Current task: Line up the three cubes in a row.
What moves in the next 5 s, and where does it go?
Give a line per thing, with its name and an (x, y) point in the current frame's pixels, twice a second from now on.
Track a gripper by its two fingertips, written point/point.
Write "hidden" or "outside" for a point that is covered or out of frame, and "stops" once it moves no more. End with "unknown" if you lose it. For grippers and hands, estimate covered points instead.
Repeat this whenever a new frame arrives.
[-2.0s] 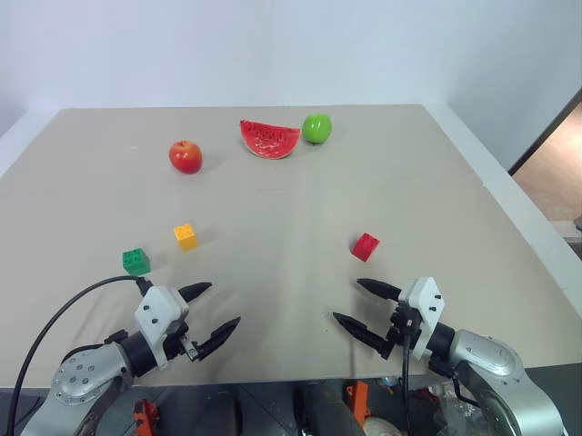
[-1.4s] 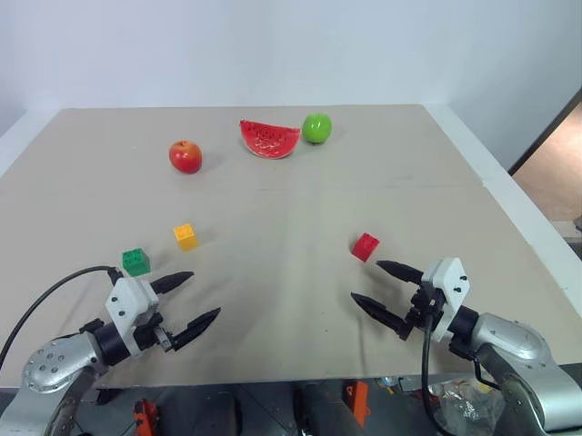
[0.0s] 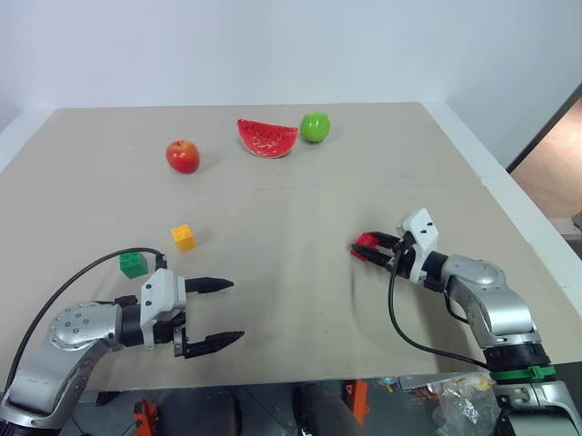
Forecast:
red cube: (363, 247) (335, 247) (308, 247) (290, 250) (286, 256) stops
green cube: (134, 263) (134, 263) (134, 263) (133, 263) (130, 263) (129, 263) hidden hidden hidden (118, 265) (171, 268)
left gripper: (234, 283)/(245, 332) (226, 286)/(240, 332) (218, 288)/(236, 332) (210, 285)/(232, 325) (212, 279)/(235, 319) (195, 260)/(224, 293) (147, 234)/(191, 246) (115, 238)/(163, 232) (111, 251)/(148, 245) (106, 264)/(134, 258) (163, 264)/(184, 270)
right gripper: (365, 233)/(351, 245) (334, 233)/(325, 249) (303, 233)/(299, 252) (284, 237)/(282, 258) (280, 243)/(279, 264) (280, 224)/(279, 255) (290, 192)/(284, 230) (296, 194)/(288, 233) (296, 201)/(290, 242) (296, 208)/(292, 252) (299, 208)/(296, 253)

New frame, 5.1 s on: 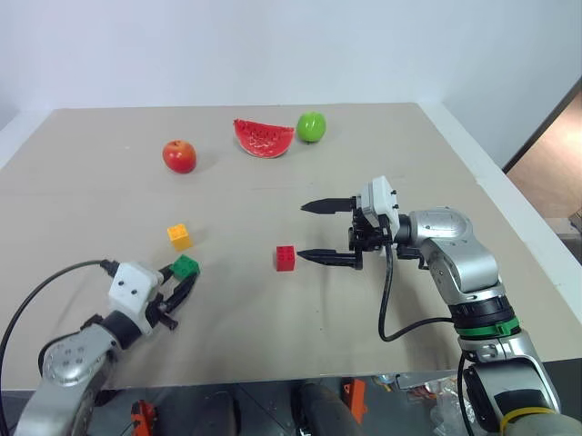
green cube: (185, 269) (211, 253) (248, 259) (247, 261) (240, 262) stops
yellow cube: (179, 237) (176, 236) (176, 236) (176, 236) (175, 236) (174, 236) (174, 236) (174, 237) (172, 237) (169, 238) (173, 251)
left gripper: (177, 263)/(197, 272) (207, 243)/(217, 262) (245, 247)/(253, 267) (245, 249)/(252, 269) (238, 252)/(245, 274) (224, 251)/(230, 287) (190, 241)/(208, 267) (147, 226)/(185, 225) (148, 228)/(180, 223) (153, 232)/(178, 228) (161, 246)/(184, 243)

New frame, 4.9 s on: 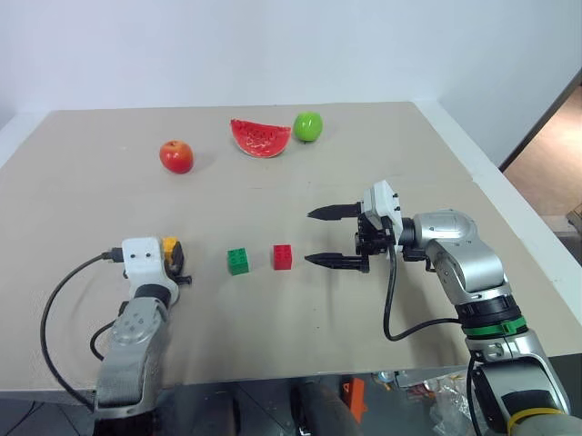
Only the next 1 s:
yellow cube: (169, 249) (188, 257) (178, 261)
left gripper: (157, 244)/(179, 242) (177, 253)/(201, 251) (166, 256)/(189, 253)

